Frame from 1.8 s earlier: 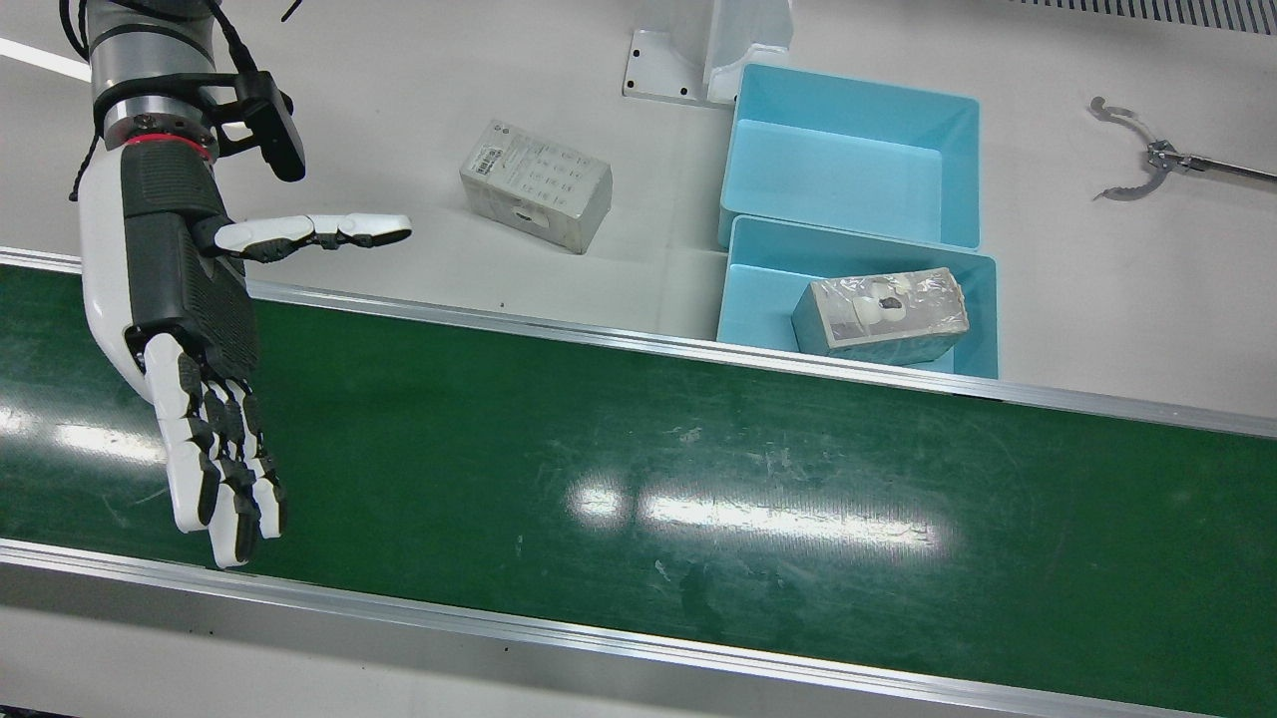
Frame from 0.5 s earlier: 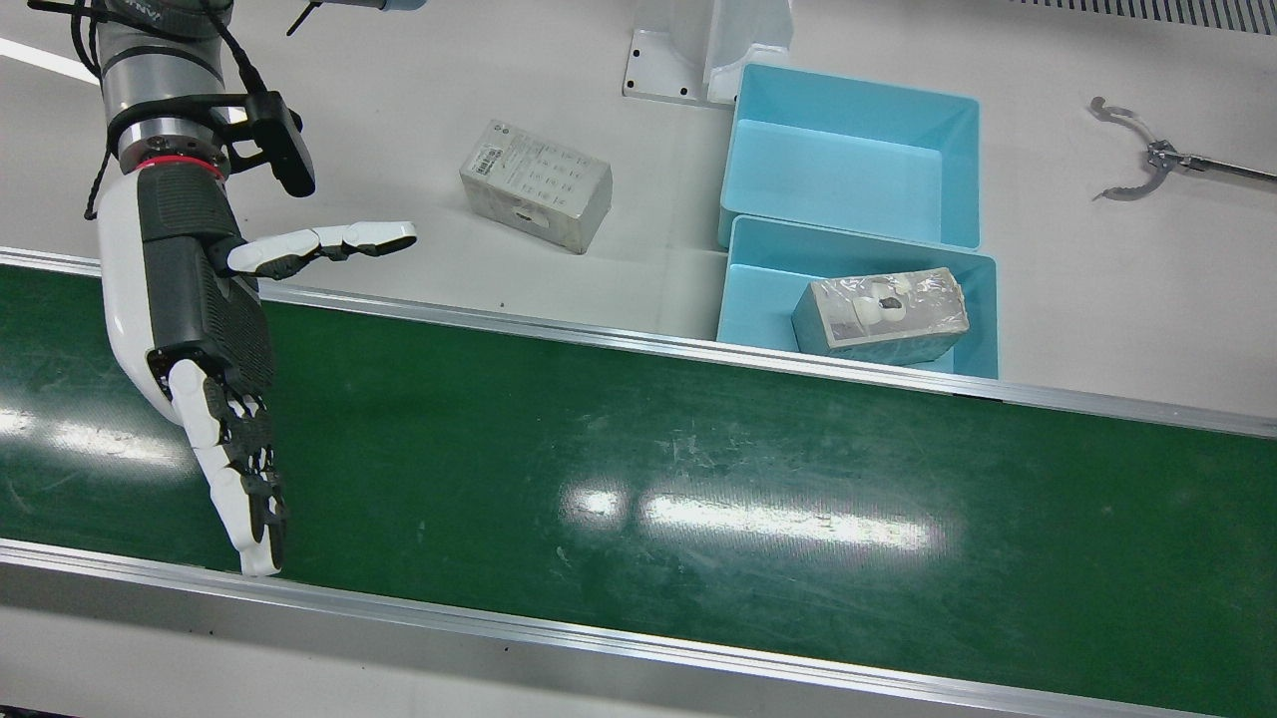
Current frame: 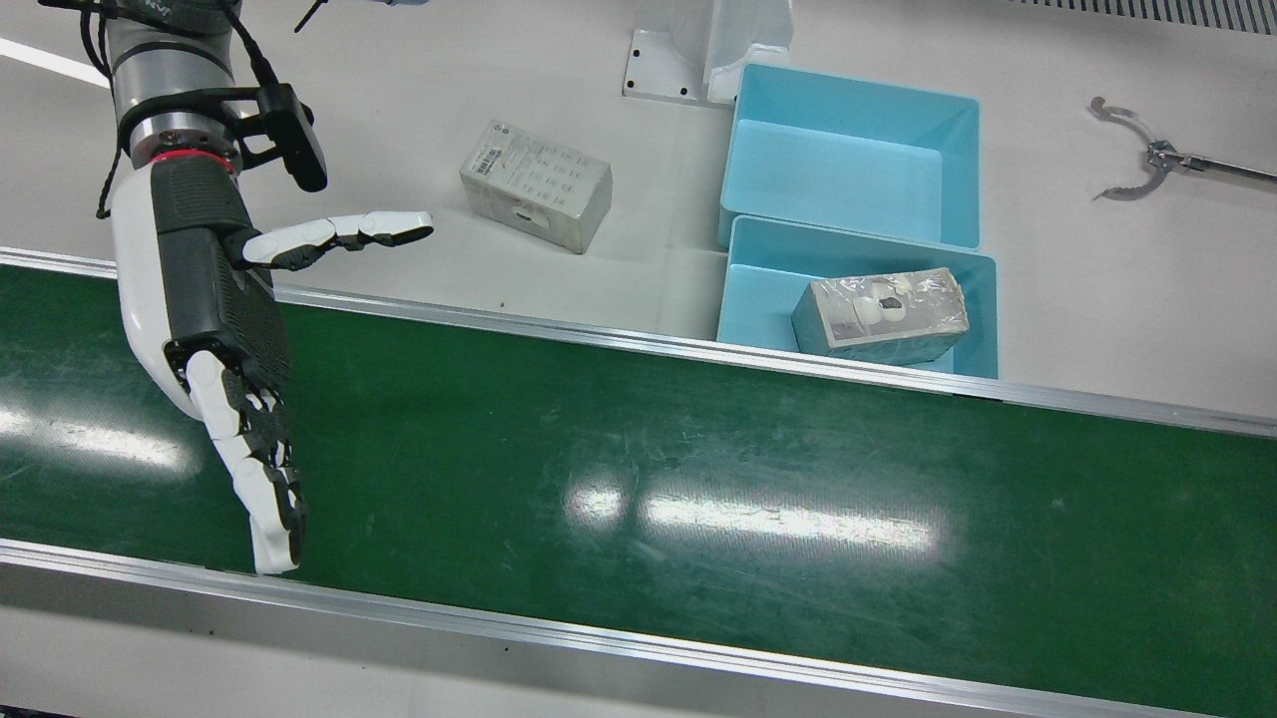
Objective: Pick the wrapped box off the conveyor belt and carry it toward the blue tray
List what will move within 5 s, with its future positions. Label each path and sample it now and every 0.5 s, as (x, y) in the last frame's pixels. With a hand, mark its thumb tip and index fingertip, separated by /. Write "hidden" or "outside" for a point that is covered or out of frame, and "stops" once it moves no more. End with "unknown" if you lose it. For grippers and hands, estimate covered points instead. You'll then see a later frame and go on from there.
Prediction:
large plastic-wrapped white box: hidden hidden hidden hidden (1257, 570) (1239, 560) (1220, 550) (1199, 544) (1177, 538) (1158, 532) (1126, 528)
white and black five-fingered robot hand: (431, 223)/(277, 568) (431, 218)/(282, 564) (432, 221)/(286, 565) (432, 230)/(291, 568) (434, 241)/(302, 569) (435, 255)/(322, 566) (437, 269)/(342, 563) (438, 270)/(346, 563) stops

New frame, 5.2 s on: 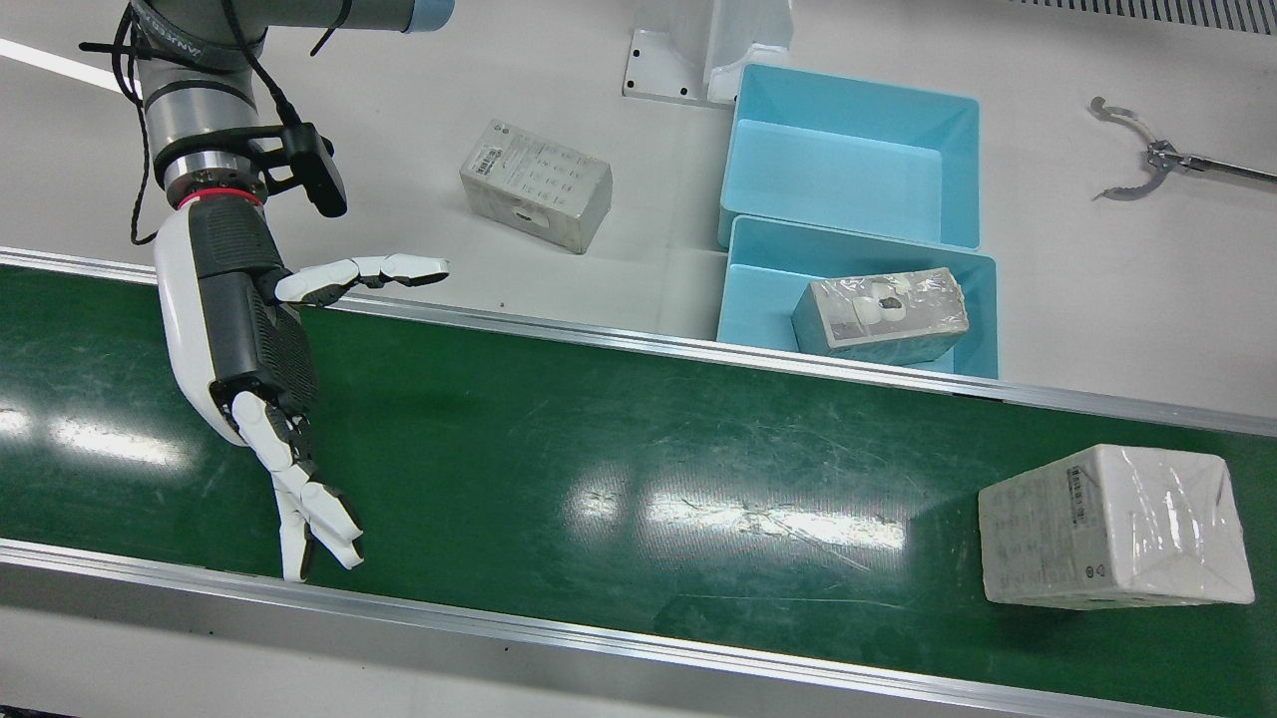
large plastic-wrapped white box: (1115, 527) (1069, 521) (1024, 515) (986, 510) (949, 505) (907, 499) (851, 491) (794, 483) (744, 476) (704, 470) (673, 466)
white and black five-fingered robot hand: (447, 267)/(357, 560) (450, 267)/(363, 559) (453, 268)/(368, 559) (455, 274)/(370, 562) (457, 279)/(372, 564) (461, 286)/(376, 568) (469, 297)/(389, 574) (476, 309)/(402, 581) (483, 319)/(413, 586) (487, 325)/(421, 588) (490, 326)/(427, 585)

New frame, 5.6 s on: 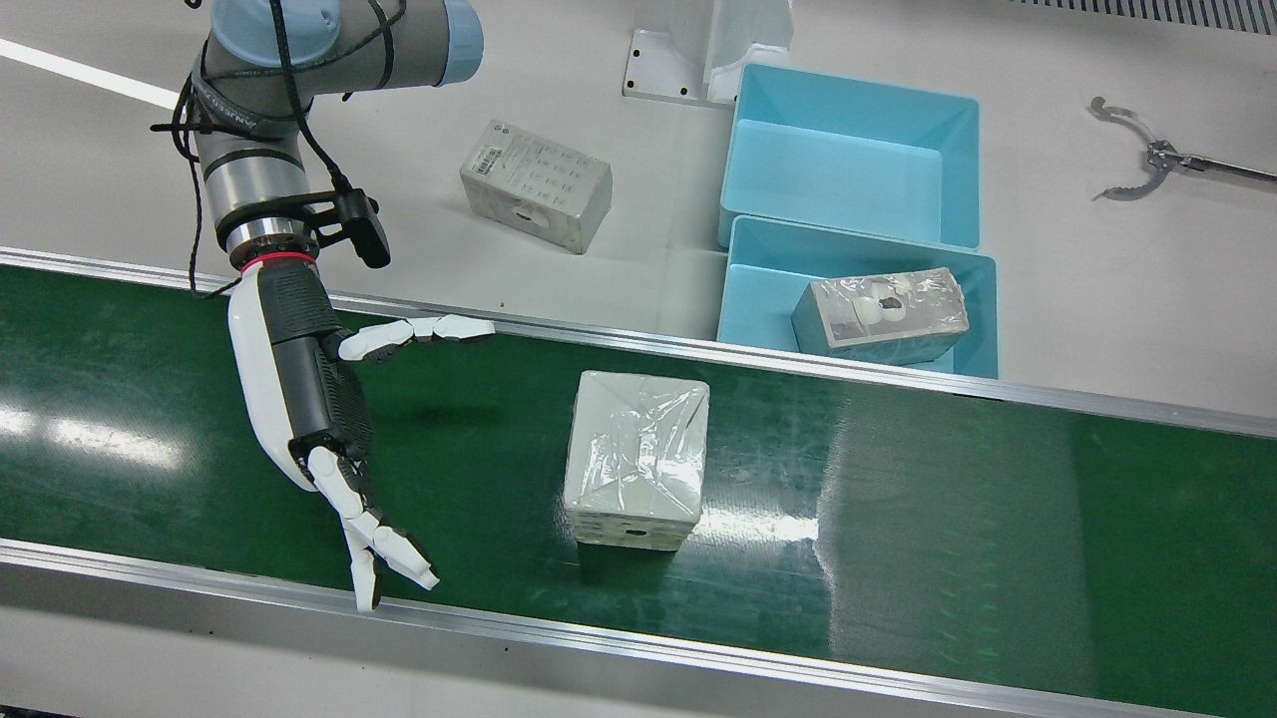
large plastic-wrapped white box: (636, 461) (568, 452) (514, 445) (483, 441) (507, 398) (606, 299) (704, 203) (753, 177) (801, 151) (843, 162) (860, 278)
white and black five-fingered robot hand: (493, 327)/(435, 582) (510, 330)/(459, 580) (521, 333)/(475, 574) (521, 338)/(481, 561) (552, 297)/(519, 506) (627, 193)/(600, 388) (702, 91)/(680, 274) (751, 72)/(737, 243) (801, 52)/(793, 213) (846, 39)/(848, 204) (870, 43)/(884, 261)

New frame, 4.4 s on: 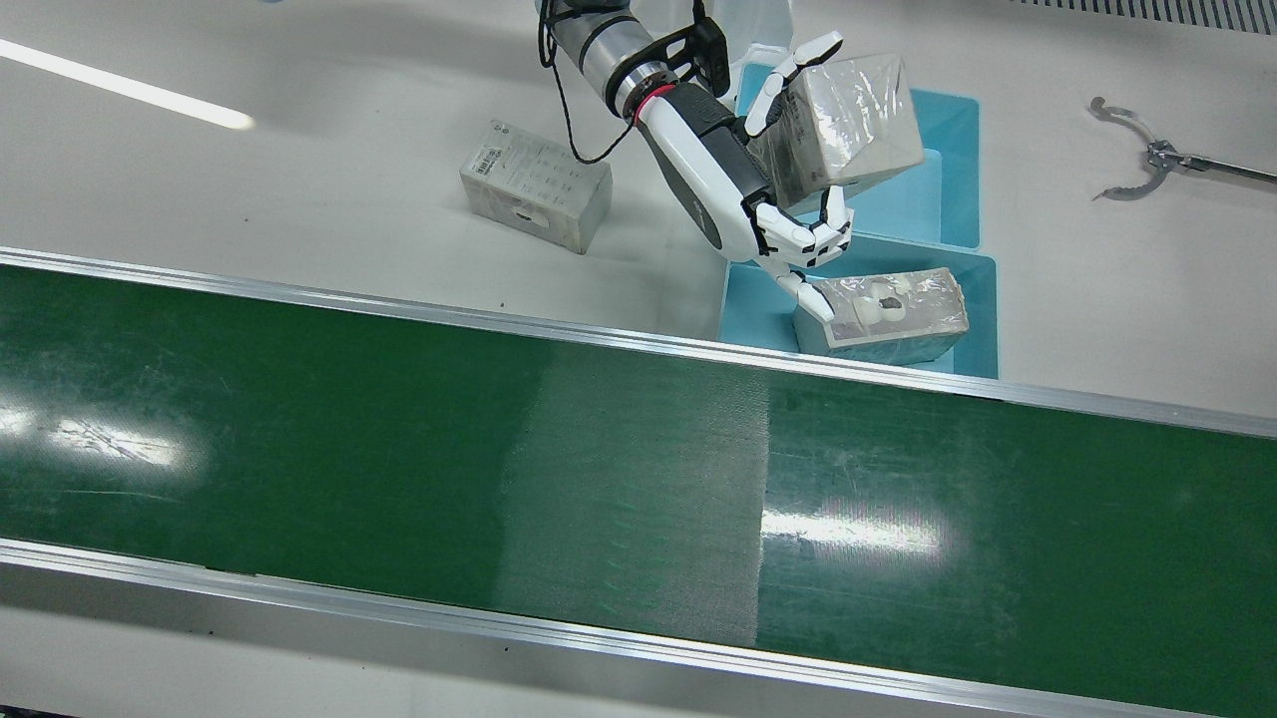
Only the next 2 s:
large plastic-wrapped white box: (838, 132) (858, 254) (832, 286) (796, 298) (759, 309)
white and black five-fingered robot hand: (838, 38)/(836, 189) (871, 41)/(886, 248) (760, 56)/(706, 281) (613, 74)/(471, 308) (467, 92)/(235, 334)

